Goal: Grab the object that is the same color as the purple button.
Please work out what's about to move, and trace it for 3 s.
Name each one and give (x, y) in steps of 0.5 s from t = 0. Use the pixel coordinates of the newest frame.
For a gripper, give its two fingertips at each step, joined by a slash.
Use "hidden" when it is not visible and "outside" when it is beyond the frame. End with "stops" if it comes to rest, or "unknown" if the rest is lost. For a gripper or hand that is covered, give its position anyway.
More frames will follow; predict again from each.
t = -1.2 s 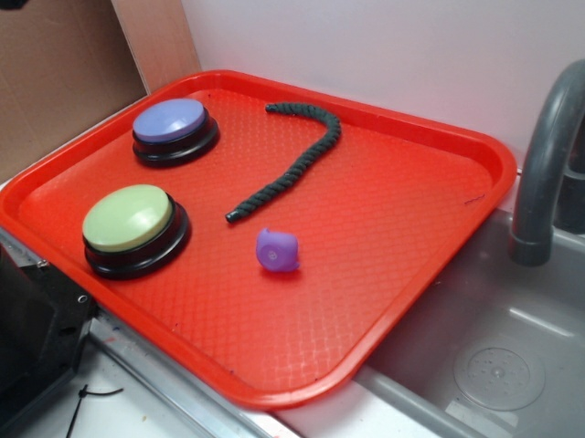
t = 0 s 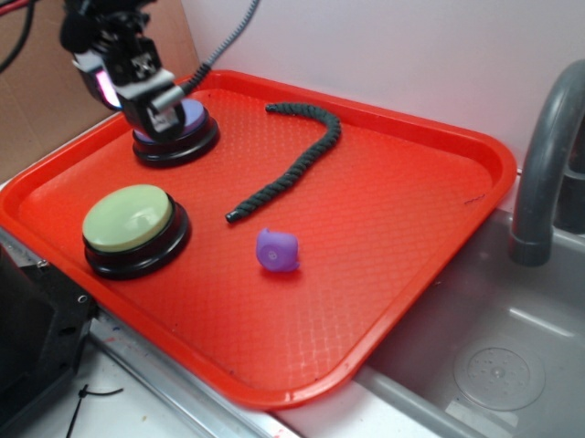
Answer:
robot's right gripper: (137, 108)/(177, 128) (220, 180)/(253, 211) (248, 223)/(283, 261) (259, 237)/(296, 280) (274, 244)/(307, 281) (278, 248)/(302, 272) (224, 172)/(253, 181)

